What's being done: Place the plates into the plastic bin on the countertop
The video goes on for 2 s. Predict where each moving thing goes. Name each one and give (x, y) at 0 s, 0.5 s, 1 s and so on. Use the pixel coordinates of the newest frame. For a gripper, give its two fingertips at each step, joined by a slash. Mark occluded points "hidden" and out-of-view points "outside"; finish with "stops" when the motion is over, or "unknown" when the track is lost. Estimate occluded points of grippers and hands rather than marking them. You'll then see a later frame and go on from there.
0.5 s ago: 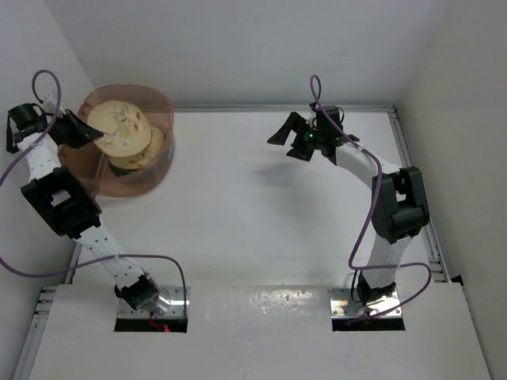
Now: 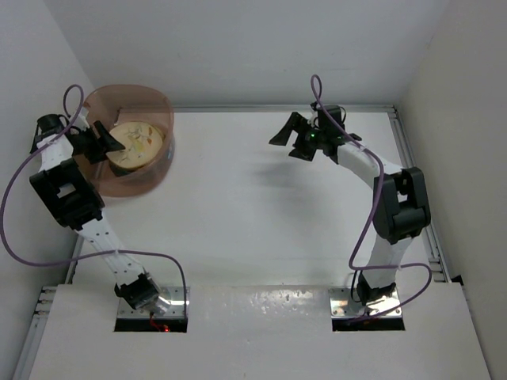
robot's left gripper: (112, 155)/(124, 147) (91, 155)/(118, 151) (125, 155)/(153, 166) (127, 225)/(152, 240) (125, 223)/(150, 238)
robot's right gripper: (272, 142)/(289, 153) (289, 144)/(311, 153) (327, 177)/(351, 187) (329, 217)/(352, 228) (325, 220)/(349, 229)

